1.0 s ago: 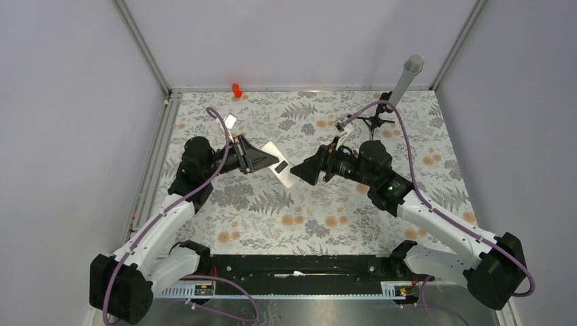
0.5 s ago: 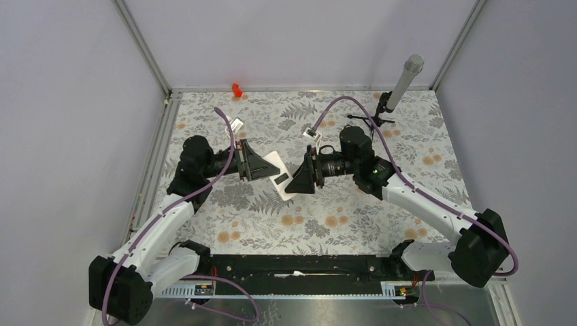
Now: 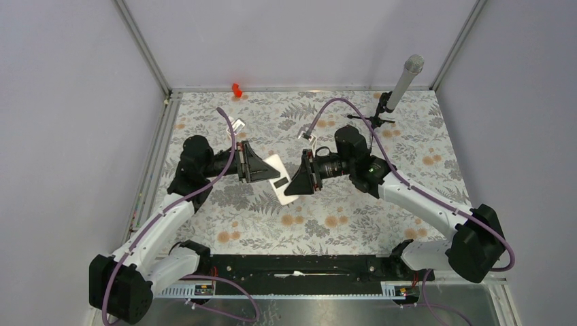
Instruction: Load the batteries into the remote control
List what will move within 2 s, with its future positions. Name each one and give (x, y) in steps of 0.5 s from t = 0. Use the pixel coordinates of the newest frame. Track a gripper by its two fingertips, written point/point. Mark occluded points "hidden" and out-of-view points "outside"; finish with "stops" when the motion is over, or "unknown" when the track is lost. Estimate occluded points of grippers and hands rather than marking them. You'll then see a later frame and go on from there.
white remote control: (280, 179) (287, 168) hidden hidden (328, 174)
robot's left gripper: (280, 172)/(281, 173) (262, 161)/(276, 162) (231, 165)/(253, 160) (225, 167)/(248, 161) (214, 163)/(239, 157)
robot's right gripper: (284, 193)/(285, 190) (289, 180)/(291, 178) (327, 171)/(331, 170) (335, 174)/(340, 172) (315, 172)/(332, 166)

